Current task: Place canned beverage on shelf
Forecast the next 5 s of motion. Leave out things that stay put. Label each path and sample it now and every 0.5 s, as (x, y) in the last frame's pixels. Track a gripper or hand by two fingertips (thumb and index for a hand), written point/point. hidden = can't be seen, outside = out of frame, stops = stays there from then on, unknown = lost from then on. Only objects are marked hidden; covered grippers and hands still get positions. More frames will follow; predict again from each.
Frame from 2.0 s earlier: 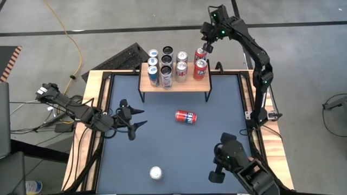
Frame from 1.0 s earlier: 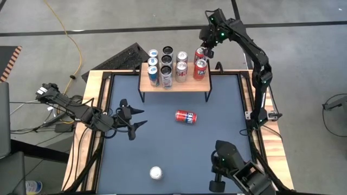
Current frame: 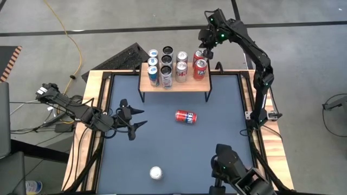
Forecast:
human hand: outside outside (241, 178)/(246, 171) (239, 186)/(242, 177) outside outside outside outside outside outside outside
robot's left gripper: (145, 111)/(147, 121) (145, 111)/(147, 121) (145, 111)/(147, 120) (145, 113)/(148, 122) (149, 145)/(144, 155) (154, 162)/(148, 172) (148, 171)/(142, 181) (140, 177)/(136, 188) (145, 179)/(141, 190) stops
robot's right gripper: (199, 47)/(199, 47) (199, 48)/(199, 48) (200, 50)/(200, 50) (204, 44)/(205, 43) (213, 87)/(213, 78) (210, 128)/(209, 116) (198, 151)/(197, 139) (173, 171)/(171, 160) (191, 170)/(190, 159) (197, 176)/(201, 166) (195, 151)/(199, 145)

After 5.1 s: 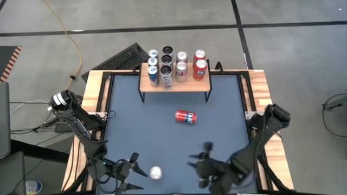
silver soda can: (156, 173) (156, 173) (156, 173) (156, 173) (157, 172) (162, 170) (164, 169) (164, 169) hidden hidden hidden
robot's left gripper: (148, 177)/(144, 189) (146, 181)/(141, 193) (146, 174)/(143, 185) (145, 170)/(144, 180) (150, 169)/(150, 179) (155, 161)/(156, 170) (157, 160)/(158, 169) (156, 163)/(156, 172) stops
robot's right gripper: (190, 158)/(191, 152) (178, 164)/(177, 159) (177, 173)/(175, 164) (172, 176)/(169, 160) (171, 173)/(168, 157) (172, 173)/(169, 157) (171, 171)/(169, 155) (169, 176)/(166, 160) (163, 174)/(161, 159) stops

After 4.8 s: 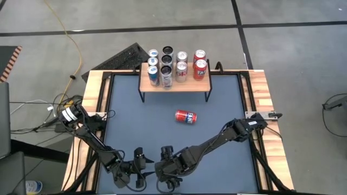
silver soda can: hidden hidden hidden hidden hidden (180, 93) (182, 87) (185, 83) stops
robot's left gripper: (155, 163)/(156, 172) (155, 163)/(156, 172) (155, 163)/(156, 172) (155, 163)/(156, 172) (155, 162)/(156, 171) (155, 161)/(156, 170) (156, 158)/(157, 167) stops
robot's right gripper: (163, 176)/(161, 161) (163, 175)/(161, 161) (167, 173)/(165, 161) (175, 165)/(174, 154) (185, 140)/(184, 129) (184, 105)/(185, 94) (187, 91)/(188, 81) (189, 85)/(191, 75) (187, 86)/(187, 76) (185, 86)/(185, 76) (183, 86)/(184, 74)

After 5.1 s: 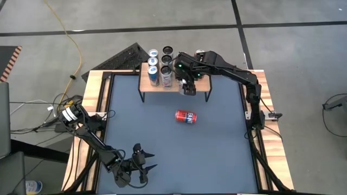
robot's right gripper: (183, 86)/(184, 74) (182, 83)/(184, 71) (182, 80)/(183, 68) (184, 86)/(185, 73) (200, 82)/(202, 77) (195, 84)/(195, 84) (192, 81)/(192, 81) (188, 82)/(188, 82) (188, 85)/(188, 85) (186, 90)/(186, 90) (181, 92)/(181, 92)

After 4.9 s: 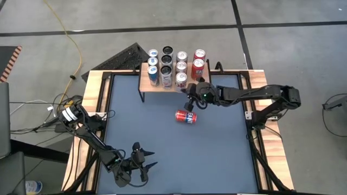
red Fanta can: (185, 117) (185, 117) (185, 117) (185, 117) (185, 117) (185, 117) (186, 116) (188, 113) (191, 109) (192, 107) (191, 107)
robot's right gripper: (182, 91)/(182, 91) (181, 89)/(181, 89) (182, 88)/(182, 88) (182, 87)/(182, 87) (196, 108)/(196, 107) (194, 125)/(196, 113) (189, 122)/(191, 111) (191, 124)/(192, 116) (203, 122)/(202, 113) (201, 101)/(198, 93) (199, 100)/(191, 95)

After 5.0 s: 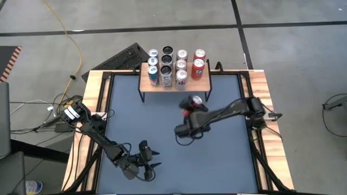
red Fanta can: (191, 107) (193, 113) (194, 117) (189, 123) (185, 129) (180, 135) (175, 135) stops
robot's left gripper: (161, 154)/(162, 163) (161, 153)/(162, 161) (160, 151)/(163, 160) (161, 153)/(162, 162) (161, 154)/(163, 162) (161, 153)/(163, 162) (165, 149)/(165, 158) (168, 128)/(164, 134) (179, 127)/(173, 130) (165, 133)/(159, 142) (148, 145)/(143, 156)
robot's right gripper: (199, 100)/(191, 95) (196, 106)/(187, 105) (197, 111)/(187, 111) (198, 116)/(187, 113) (195, 124)/(186, 118) (195, 132)/(187, 125) (201, 144)/(201, 129) (213, 152)/(213, 136) (213, 153)/(215, 138) (195, 145)/(196, 131) (184, 134)/(175, 124)

